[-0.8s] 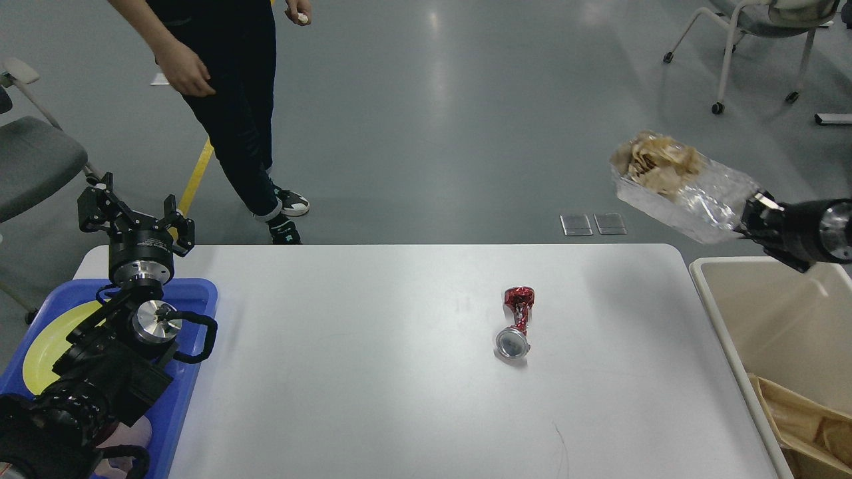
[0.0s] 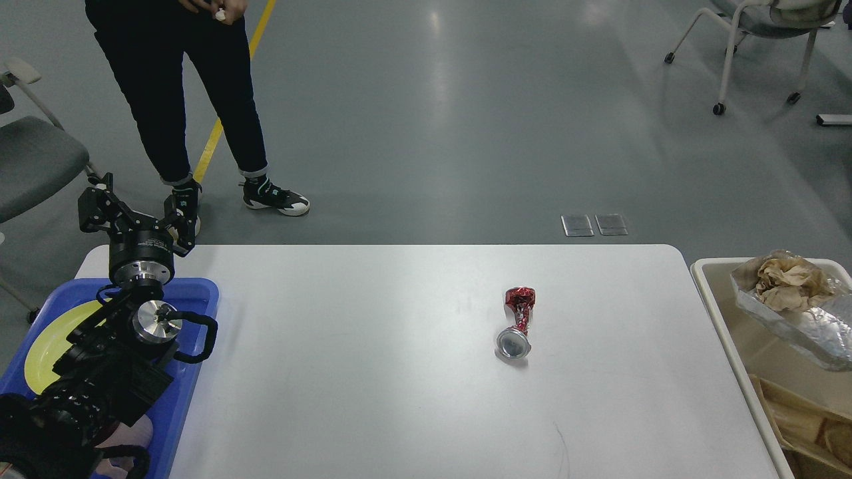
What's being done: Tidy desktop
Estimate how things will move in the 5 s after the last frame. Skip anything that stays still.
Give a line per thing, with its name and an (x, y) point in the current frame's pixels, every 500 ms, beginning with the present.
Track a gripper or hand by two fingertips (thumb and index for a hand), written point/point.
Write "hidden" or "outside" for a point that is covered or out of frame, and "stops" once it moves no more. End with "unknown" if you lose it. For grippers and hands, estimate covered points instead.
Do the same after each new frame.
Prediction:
crushed red can: (516, 323) (516, 323) (516, 323) (516, 323) (516, 323) (516, 323) (516, 323) (516, 323) (518, 325) (530, 324) (540, 307)
aluminium foil tray: (801, 314) (786, 330) (772, 345) (772, 345) (772, 345) hidden hidden hidden (772, 345) hidden hidden
hand on the left: (213, 4)/(212, 12) (133, 5)/(135, 15) (55, 6)/(61, 17) outside outside outside outside outside outside (27, 1)/(23, 9) outside
hand on the right: (221, 12)/(228, 23) (128, 9)/(135, 20) (38, 6)/(45, 17) outside outside outside outside outside outside (35, 4)/(43, 14) (171, 27)/(180, 37)
robot's right gripper: outside (847, 340)/outside (731, 216)/(775, 251) (530, 237)/(582, 256) (486, 275)/(537, 286) (506, 297)/(553, 309) (513, 293)/(560, 301) (513, 311)/(552, 317) (522, 315)/(549, 319) (531, 306)/(535, 307) (548, 289)/(548, 289)

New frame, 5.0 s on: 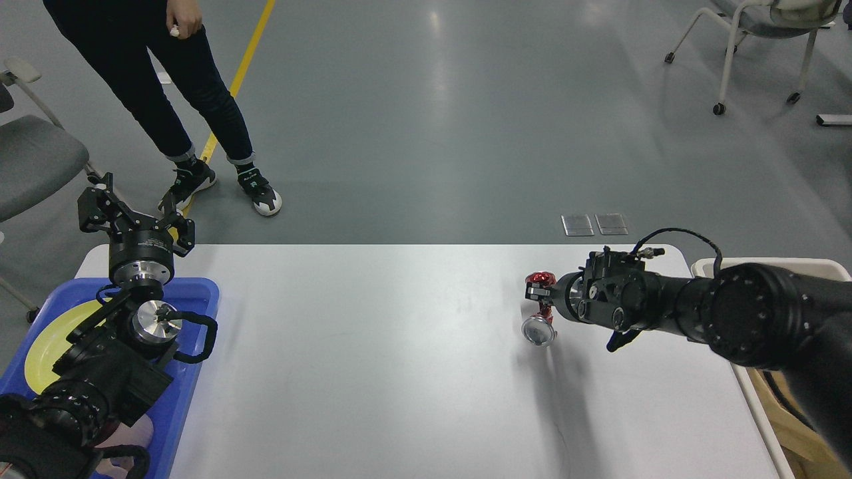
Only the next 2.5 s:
crushed red can: (539, 309) (618, 152) (795, 227) (842, 339) (812, 354) (796, 359)
hand on the right: (170, 27)/(180, 37) (212, 32)/(222, 41) (235, 33)/(245, 41) (243, 32)/(254, 40) (235, 29)/(246, 39) (229, 29)/(240, 39)
robot's right gripper: (548, 290)/(548, 290) (630, 128)/(630, 128) (788, 189)/(788, 189) outside outside (744, 150)/(708, 196)

